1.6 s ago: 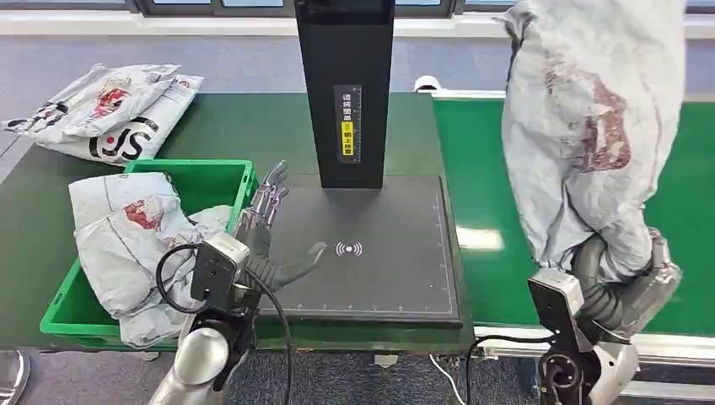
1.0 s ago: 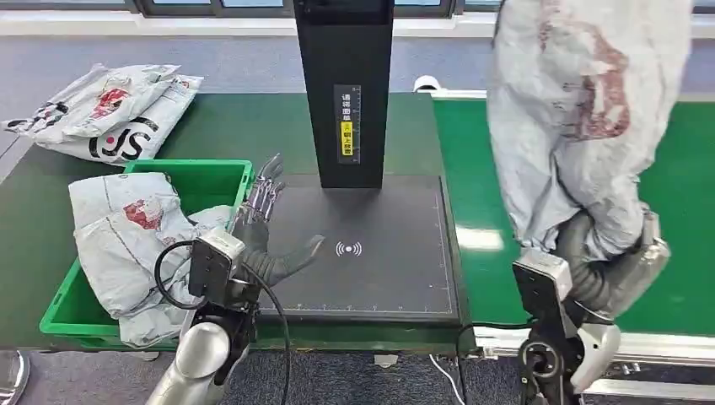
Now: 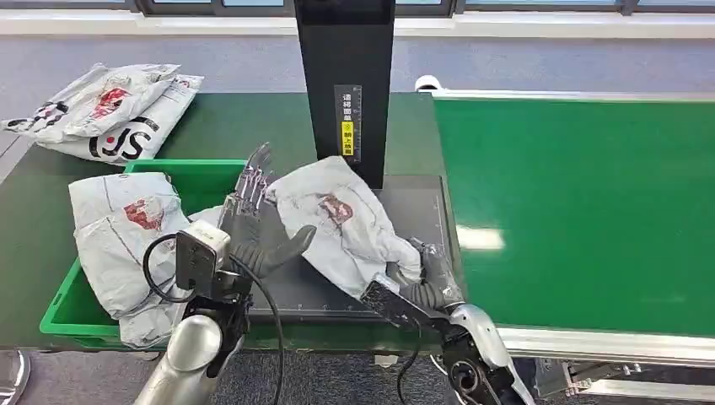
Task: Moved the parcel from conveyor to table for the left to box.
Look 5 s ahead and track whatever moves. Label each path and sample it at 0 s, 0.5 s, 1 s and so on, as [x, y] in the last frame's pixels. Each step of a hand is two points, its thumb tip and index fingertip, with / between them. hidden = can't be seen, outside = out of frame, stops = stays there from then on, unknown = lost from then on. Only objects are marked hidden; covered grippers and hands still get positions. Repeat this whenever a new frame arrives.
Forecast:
white plastic parcel with red print: [344, 227] [338, 251] [333, 270] [333, 270] [333, 270] [333, 270] [332, 271] [332, 271] [331, 272] [327, 273] [322, 275]
left robot hand: [313, 228]/[267, 143] [313, 226]/[268, 141] [312, 226]/[265, 141] [302, 230]/[252, 147] [307, 232]/[255, 153] [341, 258]/[313, 183] [341, 266]/[319, 200] [342, 273]/[326, 218] [341, 279]/[329, 234] [334, 274]/[322, 240] [328, 269]/[315, 247]
right robot hand: [392, 266]/[409, 241] [385, 269]/[413, 224] [399, 263]/[445, 202] [481, 229]/[573, 171] [516, 229]/[628, 173] [565, 226]/[700, 183] [563, 218]/[703, 175] [561, 211]/[707, 167] stops

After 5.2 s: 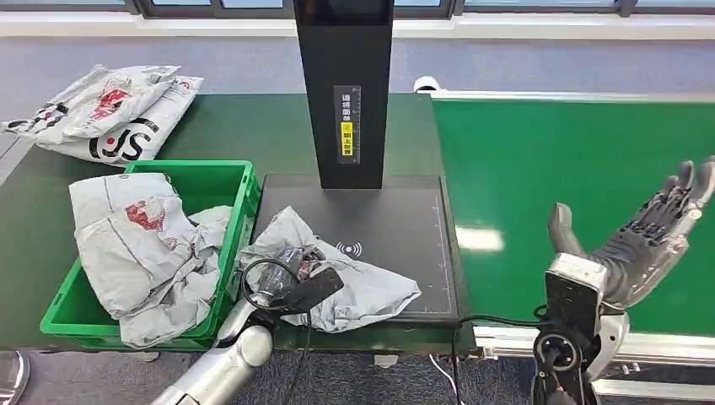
white plastic parcel with red print: [321, 275] [321, 275] [321, 275] [257, 138] [250, 149] [215, 152] [146, 172] [138, 186] [132, 197] [127, 208] [125, 213]
left robot hand: [325, 267]/[312, 249] [325, 267]/[312, 249] [325, 267]/[312, 249] [229, 126]/[220, 113] [204, 127]/[201, 113] [183, 129]/[176, 112] [163, 149]/[148, 125] [156, 160]/[142, 134] [148, 175]/[120, 135] [140, 190]/[98, 135] [157, 192]/[99, 130]
right robot hand: [561, 206]/[708, 162] [561, 206]/[708, 162] [561, 206]/[708, 162] [575, 226]/[708, 188] [574, 227]/[706, 189] [574, 227]/[706, 191] [577, 221]/[708, 189] [575, 220]/[706, 187] [573, 217]/[705, 183] stops

